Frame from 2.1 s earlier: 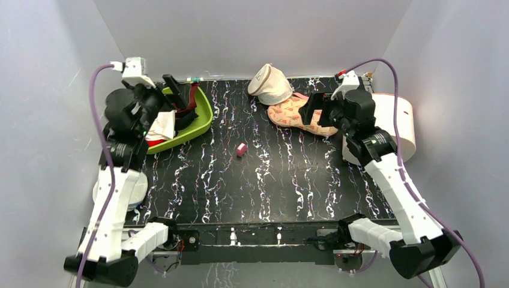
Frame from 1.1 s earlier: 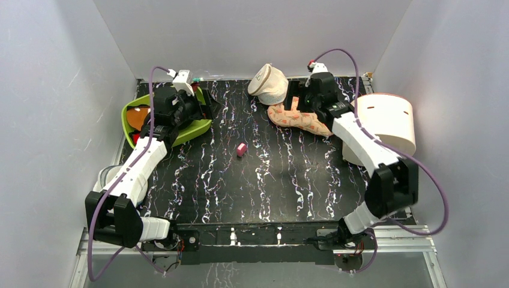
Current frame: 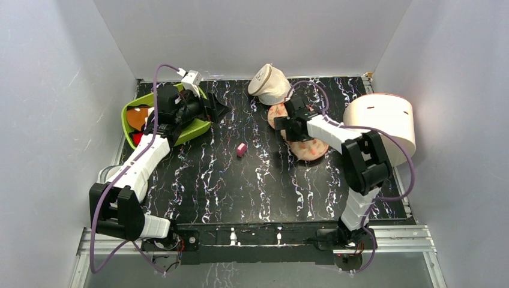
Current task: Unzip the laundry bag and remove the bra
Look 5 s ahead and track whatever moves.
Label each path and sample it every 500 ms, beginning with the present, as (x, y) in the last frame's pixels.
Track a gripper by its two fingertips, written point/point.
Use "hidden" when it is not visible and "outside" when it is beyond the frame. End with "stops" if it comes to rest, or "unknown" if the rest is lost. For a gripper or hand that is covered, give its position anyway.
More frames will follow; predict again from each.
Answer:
peach patterned laundry bag: (299, 132) (293, 142) (291, 143) (281, 148) (258, 159) (252, 167) (252, 166) (251, 164) (249, 160) (247, 157) (246, 154)
small pink block: (241, 150) (241, 150) (241, 150) (239, 151) (220, 165) (207, 177) (207, 177) hidden (207, 177) stops
robot's left gripper: (214, 103)/(230, 108) (218, 106)/(235, 112) (219, 107)/(235, 114) (220, 108)/(236, 115) (228, 116)/(245, 126) (218, 131)/(236, 144) (254, 170)/(258, 193) (267, 188)/(265, 200) (267, 182)/(267, 183) (266, 172)/(266, 174) (265, 167)/(265, 184)
robot's right gripper: (280, 142)/(300, 140) (264, 149)/(284, 147) (266, 127)/(287, 127) (257, 148)/(270, 146) (227, 168)/(236, 162) (254, 146)/(268, 140) (289, 140)/(310, 135) (296, 134)/(319, 130) (297, 136)/(320, 133) (294, 141)/(316, 138) (293, 142)/(315, 139)

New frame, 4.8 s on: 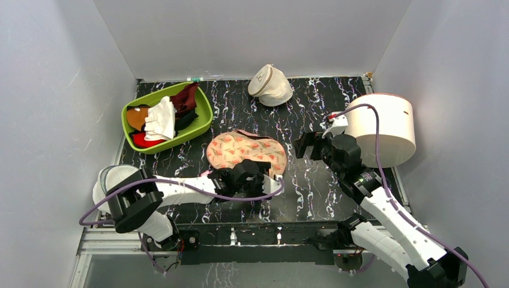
peach patterned laundry bag: (247, 156) (246, 151) (243, 145) (241, 141) (243, 143) stops
robot's left gripper: (264, 167)/(265, 184) (263, 166)/(263, 166) (260, 152)/(261, 152) (257, 146)/(257, 146) stops
robot's right gripper: (294, 141)/(316, 139) (290, 143)/(311, 140) (279, 159)/(291, 156) (263, 160)/(271, 157) (262, 148)/(270, 145) (264, 146)/(270, 144) (265, 147)/(271, 145) (266, 147)/(270, 145) (269, 147)/(269, 147) (270, 147)/(270, 147) (281, 142)/(281, 142)

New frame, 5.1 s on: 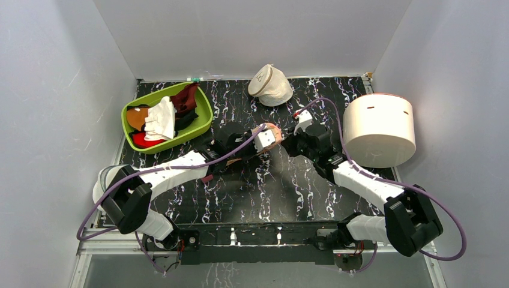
peach patterned laundry bag: (245, 146) (240, 150) (231, 149) (232, 148) (239, 146) (250, 143) (245, 145) (244, 145) (245, 144) (249, 144) (253, 145)
robot's left gripper: (260, 147)/(260, 147) (264, 149)/(269, 163) (262, 149)/(267, 163) (261, 153)/(262, 154) (266, 157)/(266, 157) (263, 153)/(267, 168) (261, 150)/(266, 164) (260, 153)/(262, 158) (261, 156)/(261, 156) (260, 155)/(261, 156) (262, 153)/(267, 171)
robot's right gripper: (282, 142)/(282, 142) (273, 153)/(273, 153) (265, 158)/(265, 158) (267, 156)/(267, 156) (282, 151)/(282, 151) (280, 150)/(280, 150) (265, 163)/(265, 163) (265, 161)/(265, 161) (270, 155)/(270, 155) (281, 152)/(281, 152) (268, 156)/(268, 156)

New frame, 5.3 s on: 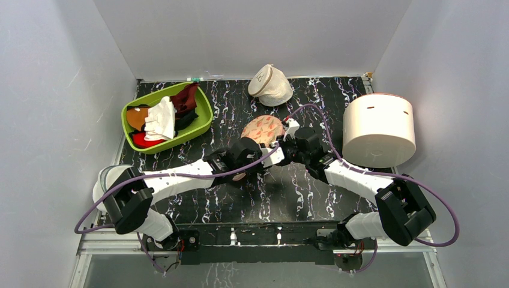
peach patterned laundry bag: (256, 146) (259, 146) (263, 146) (256, 149) (247, 153) (245, 155) (244, 155) (242, 154) (236, 150) (231, 148) (231, 145)
robot's left gripper: (258, 155)/(260, 161) (257, 153)/(258, 153) (259, 152)/(259, 153) (258, 154)/(262, 170) (259, 151)/(266, 171) (258, 156)/(261, 163) (258, 155)/(258, 155) (251, 148)/(251, 148) (243, 142)/(243, 142) (238, 137)/(238, 137) (243, 137)/(243, 137)
robot's right gripper: (264, 157)/(264, 157) (269, 153)/(269, 153) (294, 144)/(294, 144) (282, 153)/(282, 153) (267, 159)/(267, 159) (264, 161)/(264, 161) (269, 159)/(269, 159) (282, 148)/(282, 148) (279, 149)/(279, 149) (276, 152)/(276, 152) (274, 153)/(274, 153)

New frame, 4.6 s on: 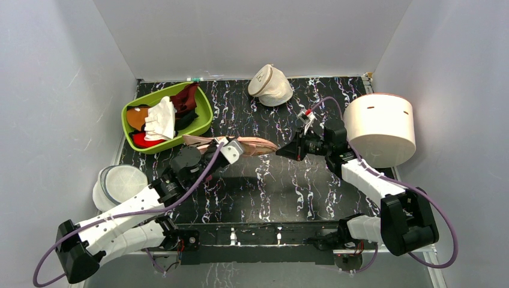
peach patterned laundry bag: (230, 147) (232, 147) (242, 152) (253, 155) (255, 156) (255, 161) (257, 174) (258, 177) (256, 175) (245, 169) (236, 169)
robot's left gripper: (239, 137)/(239, 137) (243, 137)/(243, 137) (248, 139)/(248, 139) (255, 143)/(255, 143) (258, 145)/(258, 145) (262, 154)/(262, 154) (266, 182)/(264, 198) (288, 171)/(295, 193) (288, 176)/(293, 189) (273, 187)/(273, 187) (256, 192)/(256, 192)
robot's right gripper: (276, 152)/(276, 152) (274, 153)/(274, 153) (281, 146)/(287, 143) (302, 133)/(317, 132) (296, 136)/(310, 135) (292, 136)/(310, 136) (296, 136)/(314, 135) (298, 135)/(317, 134) (301, 137)/(321, 136) (288, 149)/(303, 146) (274, 172)/(277, 167)

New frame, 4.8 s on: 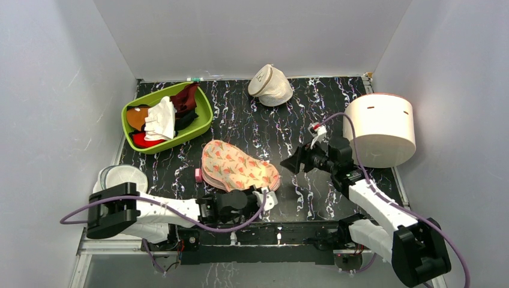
peach patterned laundry bag: (239, 169) (230, 171) (228, 172) (227, 172) (227, 172) (227, 172) (226, 173) (223, 176) (227, 174) (233, 173) (234, 175)
small pink block: (199, 175) (193, 176) (191, 176) (190, 177) (189, 177) (189, 177) (187, 177) (181, 178) stops
robot's left gripper: (266, 190)/(266, 190) (252, 190)/(252, 190) (250, 192)/(250, 192) (250, 193)/(250, 193) (250, 193)/(250, 193) (250, 193)/(250, 193) (249, 192)/(249, 192) (249, 192)/(249, 192) (251, 192)/(251, 192) (266, 186)/(268, 189) (253, 141)/(270, 161)
robot's right gripper: (281, 162)/(290, 157) (266, 181)/(269, 175) (266, 183)/(267, 178) (266, 178)/(266, 175) (265, 180)/(266, 177) (265, 178)/(265, 178) (265, 177)/(265, 177) (262, 170)/(262, 170) (255, 165)/(255, 165) (276, 137)/(290, 134) (285, 140)/(301, 136)

